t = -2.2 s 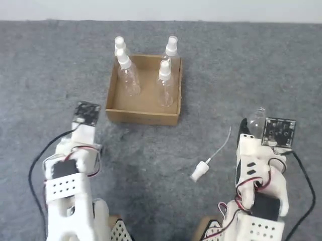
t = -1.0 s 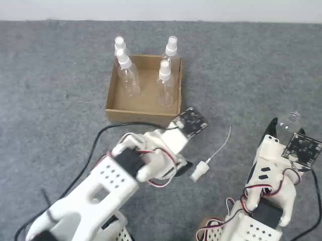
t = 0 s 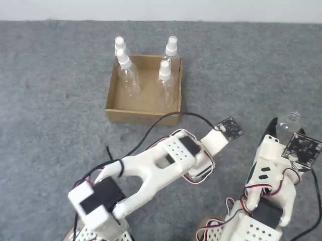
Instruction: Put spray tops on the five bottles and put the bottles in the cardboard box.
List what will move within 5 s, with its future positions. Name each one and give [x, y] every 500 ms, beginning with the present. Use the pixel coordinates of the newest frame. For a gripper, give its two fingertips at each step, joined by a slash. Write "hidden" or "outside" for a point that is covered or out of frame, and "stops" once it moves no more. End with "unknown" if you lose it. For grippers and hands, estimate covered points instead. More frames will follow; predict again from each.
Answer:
white spray top with tube: hidden hidden [212, 147] [190, 122] [144, 95] [77, 106] [68, 116] [59, 125] [59, 135] [64, 146] [65, 149]
clear plastic bottle: [287, 129] [287, 129] [287, 129] [287, 129] [287, 130] [284, 129] [281, 128] [278, 127] [277, 127] stops
left gripper: [193, 164]/[205, 175] [198, 167]/[204, 172] [197, 161]/[203, 166] [186, 134]/[194, 137] [142, 107]/[152, 106] [80, 111]/[89, 107] [74, 120]/[82, 116] [68, 128]/[76, 125] [65, 137]/[72, 133] [65, 145]/[71, 140] [59, 147]/[70, 143]
right gripper: [277, 117]/[302, 128] [277, 117]/[302, 128] [277, 117]/[302, 128] [277, 117]/[302, 128] [275, 119]/[301, 129] [273, 117]/[298, 128] [270, 117]/[295, 127] [266, 117]/[292, 126] [265, 117]/[290, 126] stops

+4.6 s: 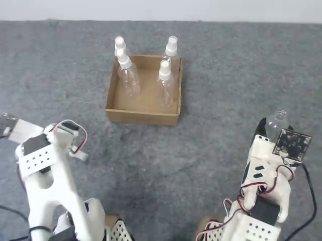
white spray top with tube: [65, 149] [65, 149] [65, 149] [65, 149] [65, 149] [65, 149] [65, 149] [65, 149] [65, 149] [58, 158] [58, 164]
left gripper: [64, 147]/[70, 141] [58, 147]/[69, 143] [52, 148]/[68, 145] [52, 147]/[69, 152] [55, 147]/[70, 160] [61, 147]/[73, 166] [71, 147]/[80, 171] [74, 147]/[82, 168] [77, 148]/[83, 164] [79, 152]/[85, 159] [79, 153]/[84, 158]

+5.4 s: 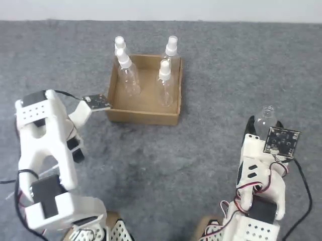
white spray top with tube: [55, 167] [53, 149] [53, 138] [65, 136] [67, 130] [69, 124] [73, 120] [82, 117] [91, 115] [94, 111] [92, 122]
clear plastic bottle: [265, 124] [250, 122] [233, 123] [216, 126] [200, 131] [184, 136] [173, 141] [168, 144] [164, 147] [160, 153] [161, 154]
left gripper: [77, 155]/[82, 160] [64, 128]/[71, 132] [55, 109]/[64, 108] [54, 101]/[63, 99] [51, 101]/[60, 98] [47, 101]/[56, 97] [48, 100]/[57, 95] [56, 99]/[64, 94] [63, 97]/[71, 93] [64, 96]/[71, 90] [60, 105]/[68, 100]
right gripper: [253, 115]/[278, 120] [236, 114]/[262, 116] [219, 116]/[245, 115] [202, 122]/[226, 117] [186, 129]/[209, 121] [170, 136]/[191, 125] [159, 142]/[178, 128] [154, 146]/[172, 130] [149, 150]/[166, 132] [146, 157]/[162, 138] [147, 159]/[162, 139]

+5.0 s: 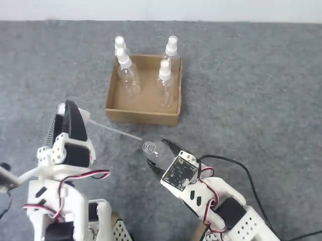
white spray top with tube: [92, 122] [97, 125] [101, 126] [102, 124] [102, 124] [102, 125] [112, 131] [132, 143] [139, 142] [146, 141] [153, 140]
left gripper: [60, 105]/[68, 100] [68, 107]/[76, 102] [72, 107]/[80, 102] [73, 105]/[81, 101] [73, 105]/[81, 101] [73, 106]/[81, 101] [87, 108]/[96, 104] [113, 120]/[124, 119] [122, 126]/[137, 128] [132, 132]/[150, 136] [141, 138]/[164, 145]
right gripper: [147, 159]/[162, 139] [147, 159]/[162, 139] [147, 159]/[162, 139] [147, 159]/[162, 139] [147, 159]/[162, 140] [148, 160]/[163, 141] [148, 160]/[163, 141] [146, 159]/[161, 140] [146, 156]/[162, 137] [146, 153]/[163, 135] [146, 151]/[164, 132]

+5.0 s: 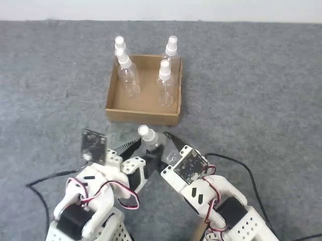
white spray top with tube: [153, 140] [153, 139] [153, 139] [153, 138] [147, 138] [142, 138] [144, 138] [146, 138] [148, 141] [156, 134] [166, 126]
clear plastic bottle: [164, 150] [164, 149] [164, 149] [164, 148] [158, 146] [153, 144] [154, 145] [156, 146] [153, 145] [160, 139] [168, 132]
left gripper: [141, 138]/[164, 145] [132, 134]/[168, 143] [124, 131]/[160, 136] [97, 119]/[131, 110] [101, 113]/[120, 110] [110, 110]/[115, 111] [121, 115]/[126, 116] [127, 119]/[132, 120] [131, 122]/[135, 124] [102, 113]/[106, 113] [71, 114]/[75, 113]
right gripper: [146, 151]/[164, 132] [146, 150]/[164, 132] [146, 150]/[164, 132] [145, 148]/[163, 130] [138, 146]/[156, 127] [132, 146]/[150, 125] [134, 147]/[152, 127] [136, 148]/[154, 128] [137, 149]/[154, 129] [144, 141]/[163, 123] [153, 133]/[173, 117]

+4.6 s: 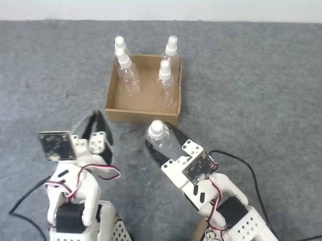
white spray top with tube: [158, 133] [168, 124] [168, 112] [143, 85] [123, 72] [118, 79] [121, 82] [124, 80] [129, 79] [130, 79] [127, 81]
clear plastic bottle: [162, 138] [170, 130] [168, 113] [148, 92] [130, 82] [124, 88] [125, 91] [127, 90] stops
left gripper: [95, 110]/[99, 110] [65, 115]/[69, 113] [56, 110]/[60, 108] [43, 110]/[47, 108] [38, 109]/[42, 107] stops
right gripper: [145, 140]/[165, 122] [154, 132]/[176, 115] [153, 117]/[177, 99] [131, 93]/[152, 76] [115, 81]/[134, 65] [110, 87]/[128, 73] [113, 91]/[132, 78] [116, 89]/[135, 77] [121, 98]/[145, 81] [121, 99]/[146, 83] [124, 100]/[148, 84]

